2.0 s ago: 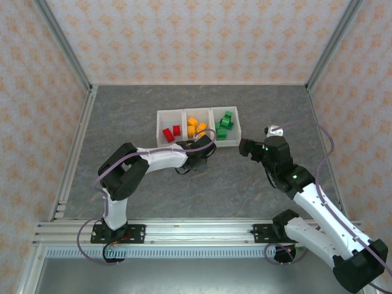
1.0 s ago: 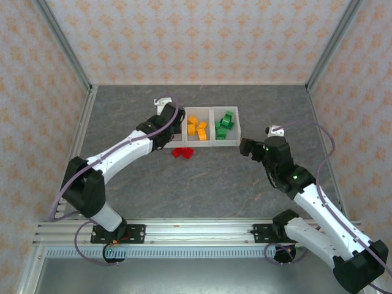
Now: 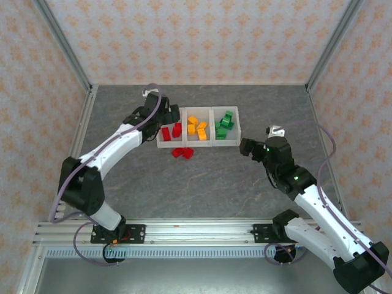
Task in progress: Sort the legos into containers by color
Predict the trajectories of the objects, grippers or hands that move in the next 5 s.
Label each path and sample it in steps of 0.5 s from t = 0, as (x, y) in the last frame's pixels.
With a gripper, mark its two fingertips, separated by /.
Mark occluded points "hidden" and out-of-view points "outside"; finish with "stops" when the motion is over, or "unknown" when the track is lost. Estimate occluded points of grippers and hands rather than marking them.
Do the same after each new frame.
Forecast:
red lego brick: (188, 153) hidden hidden hidden hidden hidden hidden hidden hidden hidden (170, 125)
robot's left gripper: (152, 114)/(173, 110) (172, 132)/(194, 133) (180, 150)/(197, 151) (185, 150)/(201, 152) (187, 152)/(199, 153) (188, 152)/(196, 152) (186, 150)/(191, 150) (172, 122)/(178, 122) (169, 118)/(174, 118) (159, 122)/(173, 121) (152, 138)/(172, 136)

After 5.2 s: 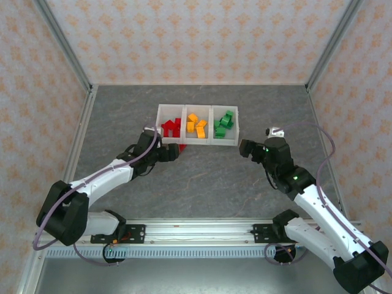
red lego brick: (179, 148) hidden hidden hidden hidden hidden (167, 149) hidden hidden hidden hidden
robot's left gripper: (156, 149)/(175, 148) (165, 155)/(183, 157) (171, 145)/(188, 148) (173, 145)/(186, 147) (175, 148)/(184, 150) (175, 146)/(180, 146) (163, 134)/(169, 134) (155, 139)/(173, 138) (154, 153)/(173, 147) (157, 151)/(170, 146) (158, 150)/(164, 148)

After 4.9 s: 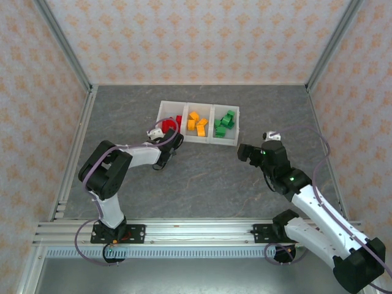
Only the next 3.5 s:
robot's left gripper: (157, 151)/(164, 148) (160, 130)/(165, 128) (167, 104)/(173, 103) (164, 103)/(176, 101) (141, 106)/(161, 101) (104, 150)/(125, 139) (104, 151)/(127, 144) (104, 142)/(125, 136)
robot's right gripper: (243, 146)/(265, 150) (243, 146)/(265, 150) (244, 146)/(265, 150) (244, 146)/(265, 150) (246, 144)/(268, 149) (266, 137)/(288, 143) (266, 139)/(287, 144) (267, 134)/(288, 139)

